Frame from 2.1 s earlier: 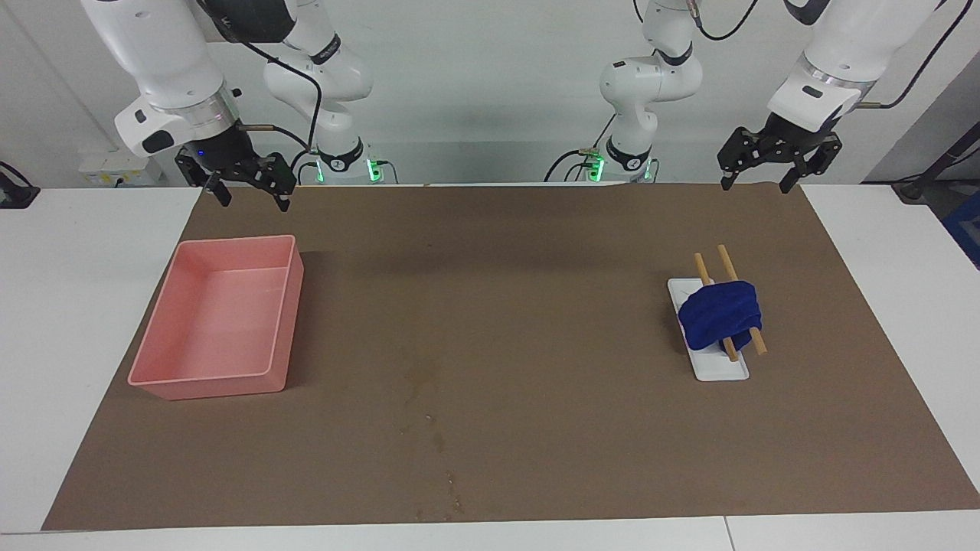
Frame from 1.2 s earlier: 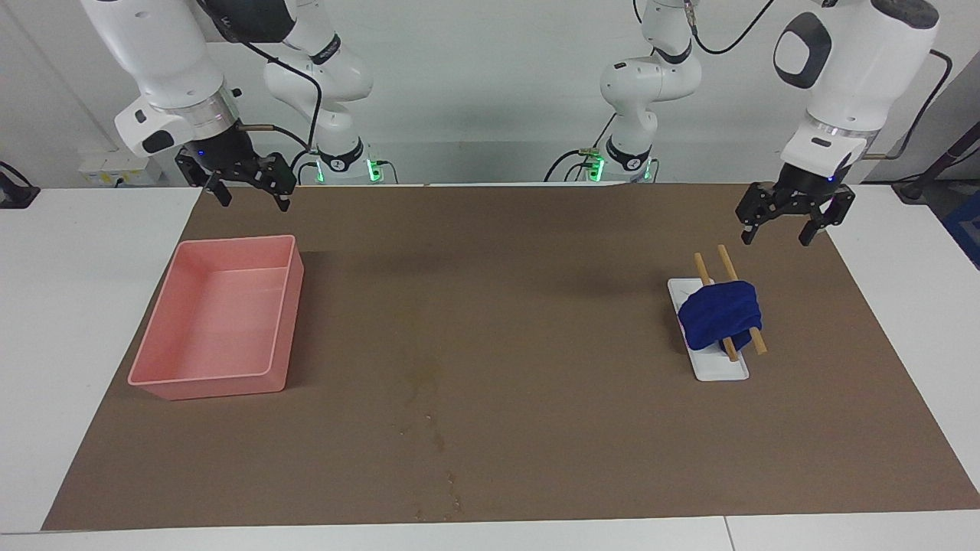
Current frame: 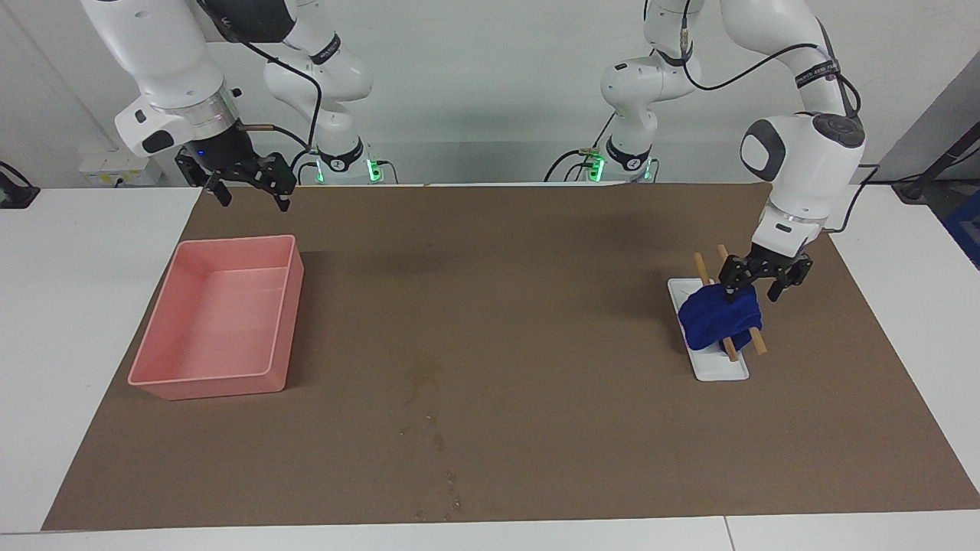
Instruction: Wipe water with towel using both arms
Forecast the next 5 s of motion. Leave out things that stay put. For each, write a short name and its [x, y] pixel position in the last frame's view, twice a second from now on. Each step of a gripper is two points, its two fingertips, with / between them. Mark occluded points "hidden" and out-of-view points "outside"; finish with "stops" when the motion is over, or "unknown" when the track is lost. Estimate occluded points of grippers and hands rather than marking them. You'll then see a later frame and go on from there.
blue towel: [720, 314] [720, 315] [720, 315] [720, 315] [721, 315] [723, 315] [728, 310] [653, 275] [550, 233] [484, 218] [449, 204]
robot's left gripper: [731, 302]/[771, 300] [731, 309]/[756, 306] [740, 309]/[752, 307] [739, 308]/[751, 307] [737, 308]/[757, 305] [747, 307]/[754, 307] [748, 299]/[754, 298] [675, 258]/[679, 256] [556, 210]/[555, 207] [490, 192]/[488, 188] [465, 181]/[462, 177]
robot's right gripper: [230, 201]/[284, 206] [230, 201]/[284, 206] [230, 201]/[284, 206] [230, 201]/[284, 206] [230, 201]/[284, 206] [230, 201]/[284, 206] [230, 201]/[284, 206] [230, 201]/[284, 206] [229, 201]/[283, 206] [264, 203]/[310, 213] [333, 194]/[361, 217]

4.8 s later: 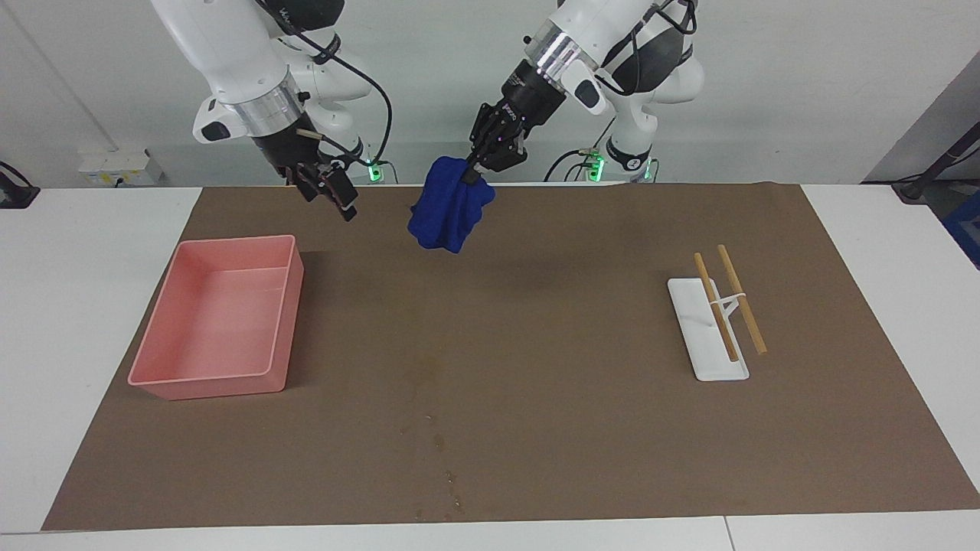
blue towel: [449, 204] [441, 200] [428, 194] [424, 192] [421, 196] [412, 259] [401, 364] [411, 417] [433, 418] [429, 390] [426, 344]
robot's left gripper: [465, 181]/[463, 177] [456, 177]/[454, 173] [434, 165]/[432, 161] [427, 163]/[425, 159] [439, 173]/[430, 155] [525, 218]/[524, 197] [624, 247]/[647, 227] [701, 206]/[748, 203] [719, 191]/[771, 194] stops
robot's right gripper: [313, 198]/[349, 216] [366, 186]/[380, 216] [406, 184]/[418, 216] [418, 197]/[422, 208] [419, 206]/[421, 212] [409, 268]/[411, 272] [397, 375]/[400, 379] [409, 433]/[413, 436] [435, 429]/[439, 432] [427, 397]/[431, 400] [424, 349]/[428, 352]

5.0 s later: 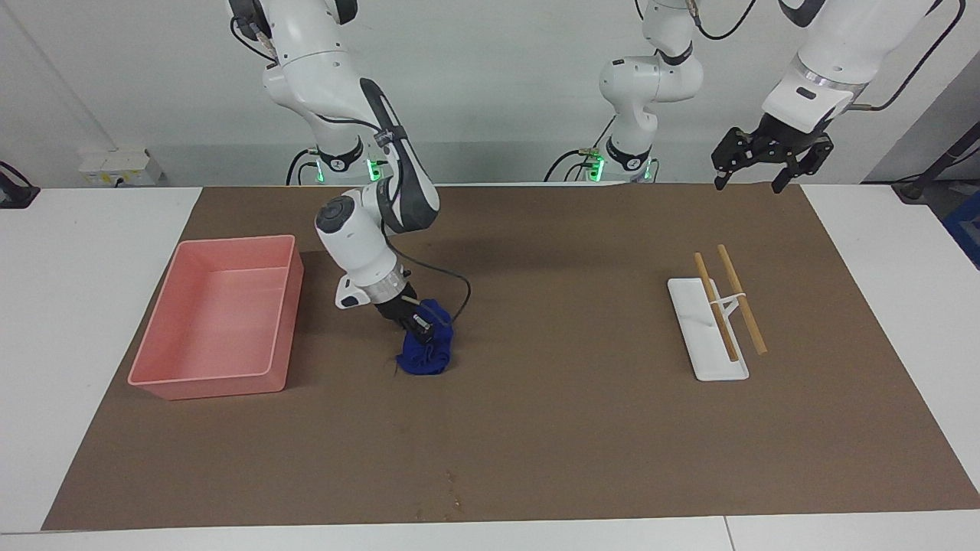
blue towel: [426, 340] [416, 312] [396, 307] [360, 290] [266, 241] [223, 273] [245, 297] stops
robot's right gripper: [423, 344]/[428, 347] [413, 315]/[419, 317] [389, 312]/[394, 313] [355, 293]/[361, 295] [263, 244]/[270, 246] [220, 279]/[227, 281] [233, 293]/[248, 296] [195, 258]/[241, 265] [192, 208]/[248, 216] [228, 204]/[283, 211] [229, 201]/[284, 209]

